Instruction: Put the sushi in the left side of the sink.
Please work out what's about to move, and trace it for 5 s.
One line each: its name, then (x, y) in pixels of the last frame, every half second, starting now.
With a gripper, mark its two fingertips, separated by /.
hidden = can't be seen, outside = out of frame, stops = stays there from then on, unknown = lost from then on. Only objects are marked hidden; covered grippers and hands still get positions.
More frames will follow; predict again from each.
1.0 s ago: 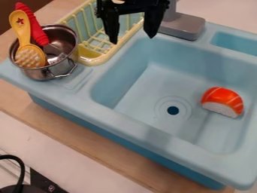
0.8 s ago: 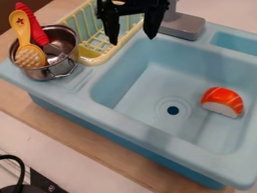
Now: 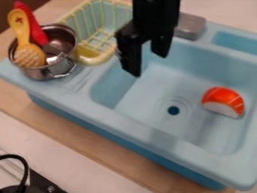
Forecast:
salmon sushi toy: (222, 102) (222, 102) (222, 102) (222, 102) (222, 102) (223, 101) (226, 97) (221, 97) (194, 94) (167, 92) (161, 90)
black robot gripper: (137, 77)/(163, 57) (168, 87)/(183, 60) (192, 98)/(206, 71) (205, 102)/(220, 76) (214, 104)/(229, 79) (217, 108)/(231, 85) (222, 105)/(232, 86) (218, 106)/(225, 87) (195, 104)/(194, 87) (172, 103)/(163, 87) (162, 100)/(161, 87)

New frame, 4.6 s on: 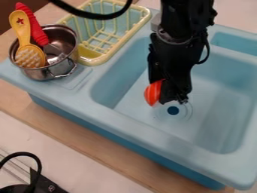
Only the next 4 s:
salmon sushi toy: (161, 91) (161, 90) (161, 88) (161, 87) (158, 94) (153, 103) (150, 107) stops
black robot gripper: (167, 102)/(157, 87) (161, 99)/(162, 88) (155, 95)/(167, 88) (148, 92)/(173, 89) (144, 100)/(170, 95) (138, 110)/(166, 104) (132, 112)/(165, 106) (129, 99)/(168, 95) (129, 82)/(170, 81)

